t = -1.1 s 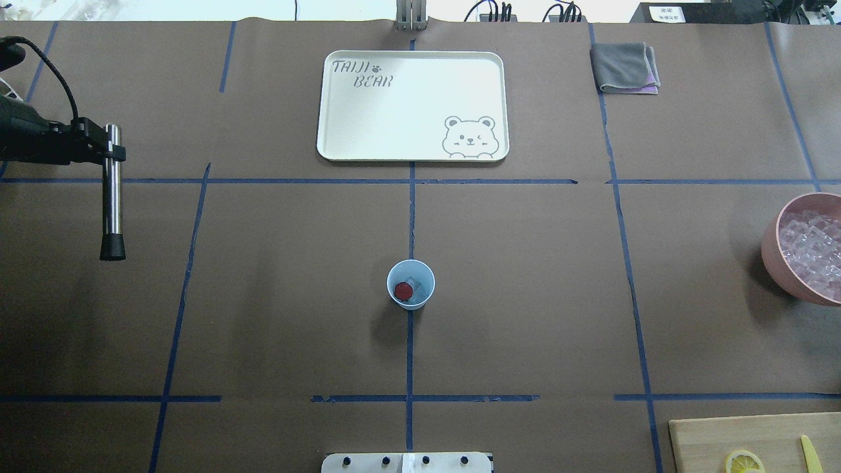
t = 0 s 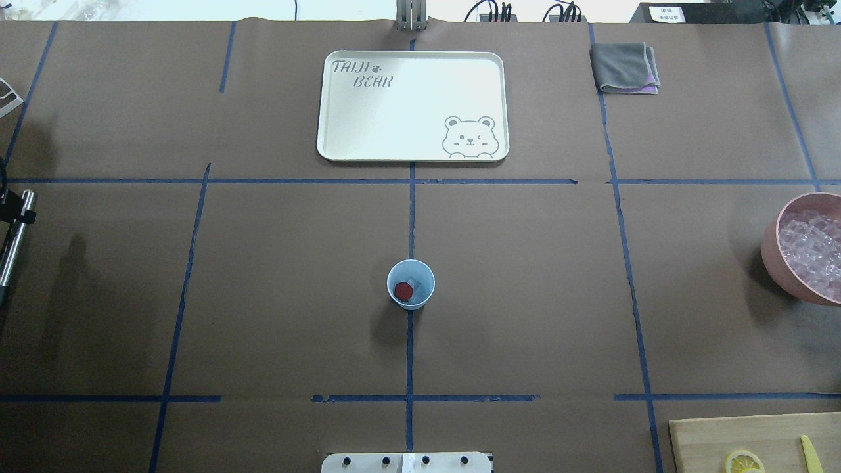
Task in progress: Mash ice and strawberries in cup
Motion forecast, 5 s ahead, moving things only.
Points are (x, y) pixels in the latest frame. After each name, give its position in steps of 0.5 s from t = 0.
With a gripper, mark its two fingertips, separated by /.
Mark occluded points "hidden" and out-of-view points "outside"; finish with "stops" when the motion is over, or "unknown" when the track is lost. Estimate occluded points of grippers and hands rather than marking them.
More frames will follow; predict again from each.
steel muddler with black tip: (11, 252) (4, 261) (0, 267) stops
robot's left gripper: (18, 219)/(31, 218) outside/(11, 227) outside/(6, 232) outside/(1, 235) outside outside/(2, 234) outside outside outside outside outside

